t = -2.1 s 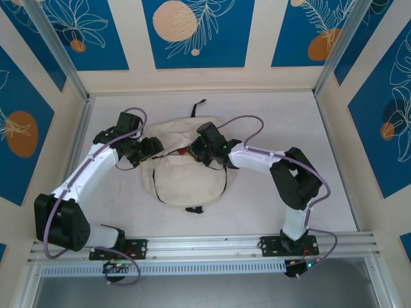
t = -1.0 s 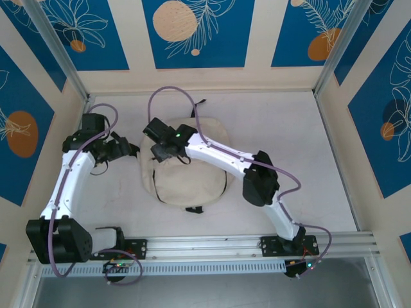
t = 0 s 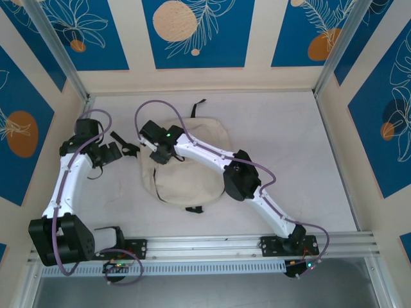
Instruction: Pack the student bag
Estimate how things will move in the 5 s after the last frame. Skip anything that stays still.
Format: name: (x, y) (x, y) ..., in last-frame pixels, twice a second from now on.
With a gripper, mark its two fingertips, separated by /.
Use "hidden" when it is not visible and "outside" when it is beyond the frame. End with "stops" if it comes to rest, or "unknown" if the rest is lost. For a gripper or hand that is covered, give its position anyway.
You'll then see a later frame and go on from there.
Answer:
beige backpack: (187, 162) (187, 162) (188, 162) (188, 162) (188, 162) (188, 162) (189, 162) (189, 162) (193, 161) (196, 160) (198, 159)
robot's left gripper: (89, 167)/(113, 156) (99, 166)/(121, 154) (104, 165)/(125, 153) (105, 165)/(126, 153) (125, 164)/(139, 153) (145, 165)/(154, 155) (158, 162)/(162, 158) (157, 160)/(158, 159) (149, 159)/(149, 159) (149, 159)/(152, 157) (167, 161)/(173, 155)
robot's right gripper: (161, 157)/(165, 152) (162, 150)/(163, 149) (159, 154)/(164, 149) (162, 156)/(163, 155) (162, 148)/(162, 147) (162, 147)/(163, 146) (163, 148)/(163, 148) (166, 146)/(167, 146) (178, 141)/(178, 141) (186, 142)/(187, 142) (177, 141)/(177, 141)

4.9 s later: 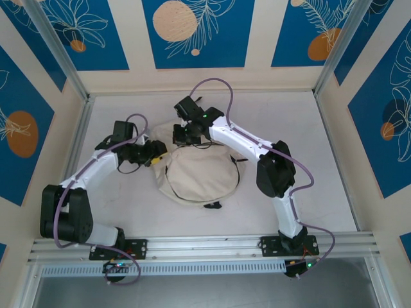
beige backpack: (198, 159) (198, 159) (198, 159) (198, 160) (196, 161) (196, 161) (197, 155) (198, 151) stops
robot's left gripper: (162, 158)/(168, 152) (173, 159)/(177, 155) (173, 159)/(173, 159) (171, 161)/(171, 161) (166, 162)/(166, 162) (165, 162)/(165, 162) (174, 149)/(174, 149) (147, 136)/(164, 128) (105, 146)/(129, 138) (97, 163)/(120, 155) (111, 153)/(134, 150)
robot's right gripper: (177, 141)/(178, 141) (175, 142)/(175, 142) (184, 143)/(184, 143) (195, 142)/(195, 142) (217, 141)/(217, 141) (226, 144)/(227, 144) (234, 137)/(235, 137) (234, 111)/(258, 116) (280, 129)/(304, 138) (278, 149)/(300, 156) (263, 145)/(285, 146)

